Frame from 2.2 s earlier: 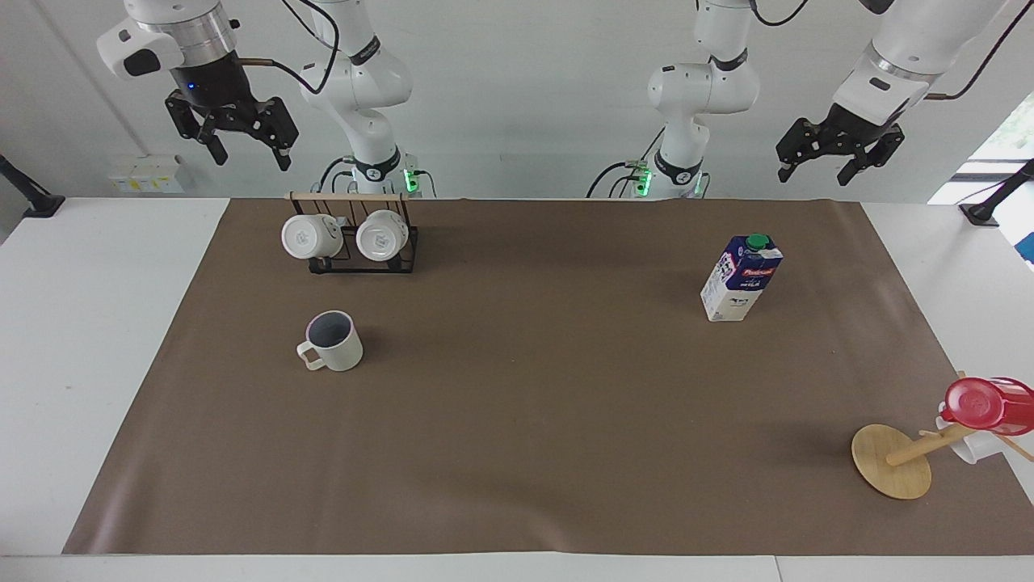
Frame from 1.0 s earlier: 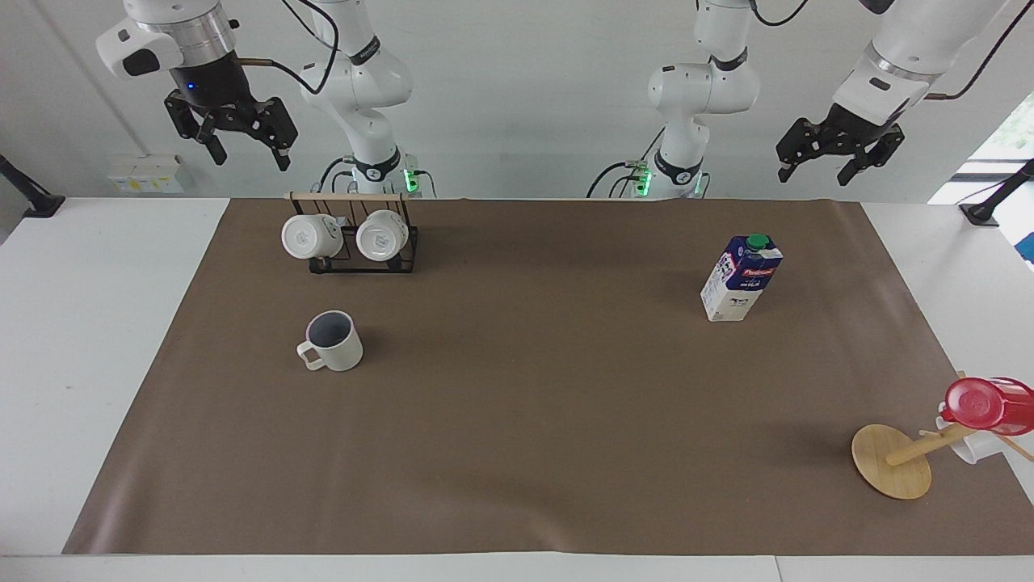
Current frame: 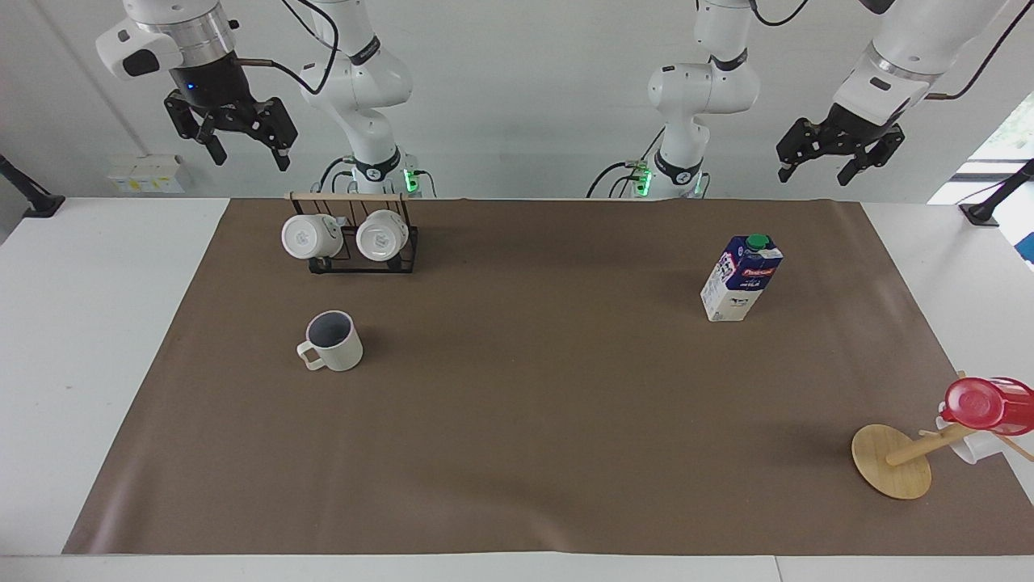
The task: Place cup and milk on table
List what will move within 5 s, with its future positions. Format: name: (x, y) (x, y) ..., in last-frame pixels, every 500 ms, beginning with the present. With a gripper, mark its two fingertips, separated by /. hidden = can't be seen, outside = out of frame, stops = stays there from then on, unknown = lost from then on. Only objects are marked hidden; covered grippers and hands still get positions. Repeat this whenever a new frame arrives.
white mug with dark interior: (331, 341) (331, 341) (331, 341) (331, 341) (331, 341) (331, 341) (331, 341) (328, 343) (323, 343) (345, 331) (388, 315)
robot's left gripper: (786, 178)/(841, 180) (787, 178)/(841, 180) (788, 178)/(843, 180) (790, 178)/(845, 180) (789, 189)/(843, 191) (790, 199)/(844, 200) (787, 199)/(841, 201) (787, 198)/(840, 200) (787, 198)/(840, 200) (785, 198)/(839, 201) (763, 210)/(814, 213)
robot's right gripper: (223, 161)/(282, 166) (224, 166)/(282, 172) (234, 200)/(291, 205) (272, 255)/(327, 258) (304, 313)/(355, 315) (324, 334)/(371, 335) (330, 340)/(368, 340) (348, 342)/(351, 342) (347, 342)/(349, 342) (366, 321)/(368, 321) (439, 300)/(442, 300)

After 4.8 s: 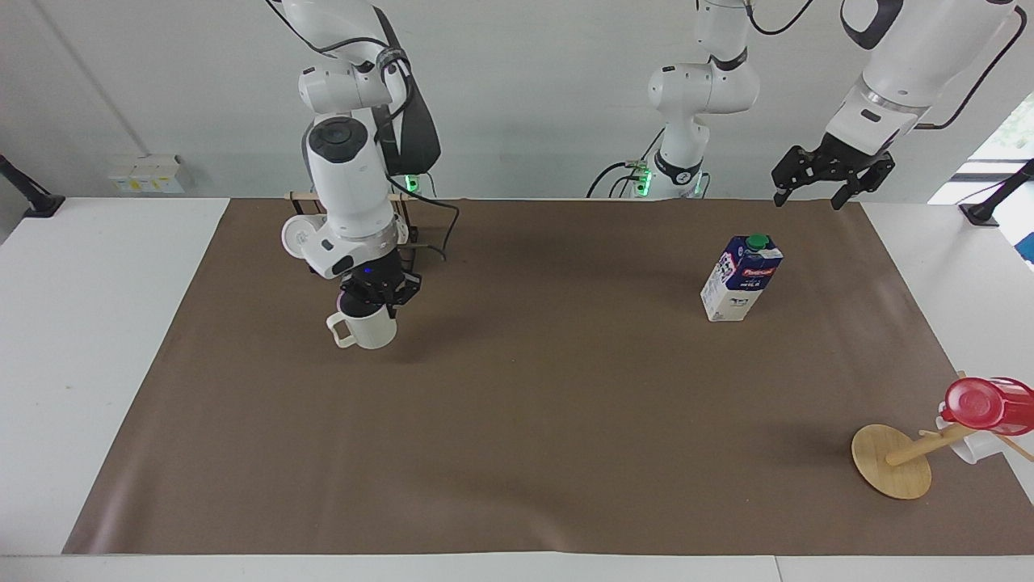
white mug with dark interior: (365, 322) (413, 307) (469, 303) (507, 312) stops
robot's left gripper: (776, 208)/(828, 210) (759, 207)/(810, 211) (755, 207)/(804, 209) (754, 212)/(802, 213) (752, 225)/(799, 225) (749, 237)/(796, 238) (744, 245)/(791, 245) (738, 251)/(783, 251) (735, 255)/(780, 255) (732, 257)/(775, 257) (735, 258)/(771, 258)
robot's right gripper: (407, 310)/(409, 310) (471, 295)/(473, 295) (519, 305)/(521, 305) (528, 311)/(529, 311) (527, 311)/(528, 311) (515, 309)/(543, 310) (476, 266)/(526, 266) (409, 263)/(462, 264) (318, 243)/(374, 247) (239, 217)/(293, 223) (211, 163)/(268, 167)

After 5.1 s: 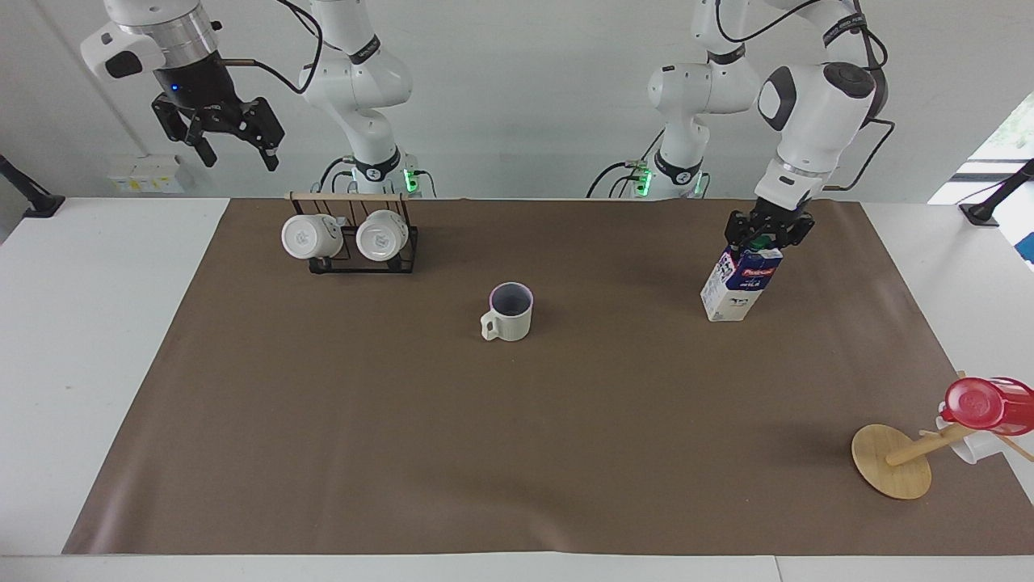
blue and white milk carton: (740, 278) (739, 276) (730, 271) (693, 271) (630, 276) (607, 285) (602, 292) (588, 298) stops
robot's left gripper: (736, 258)/(770, 258) (740, 256)/(769, 256) (726, 248)/(753, 248) (666, 241)/(694, 241) (627, 248)/(655, 248) (602, 260)/(630, 259) (584, 270)/(611, 268) (579, 274)/(606, 272) (578, 277)/(606, 274) (575, 277)/(607, 274) (568, 274)/(610, 270)

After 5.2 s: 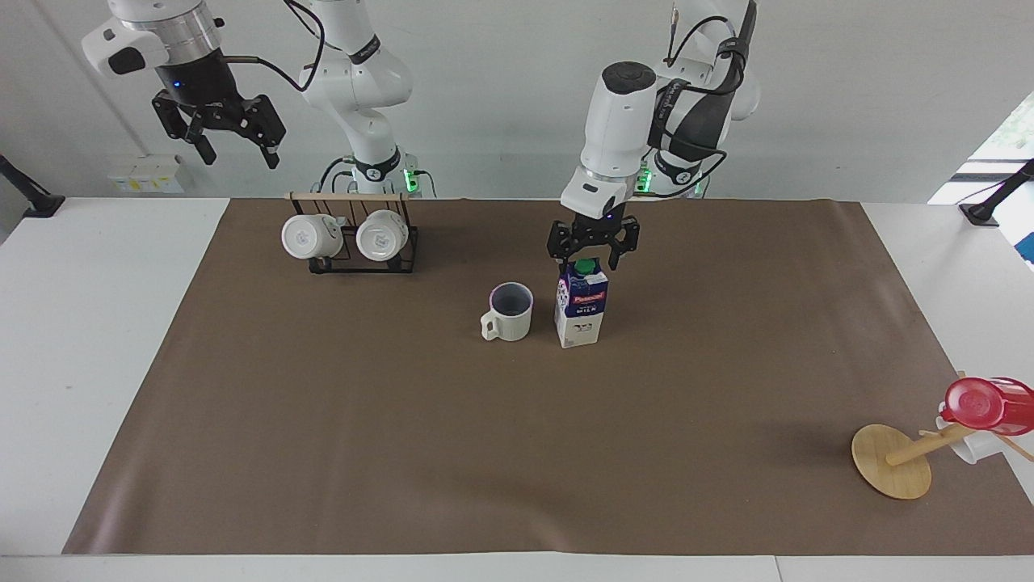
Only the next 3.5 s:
robot's left gripper: (565, 272)/(611, 268) (574, 257)/(621, 251) (634, 238)/(685, 231) (734, 206)/(789, 197) (779, 197)/(836, 191) (807, 192)/(863, 186) stops

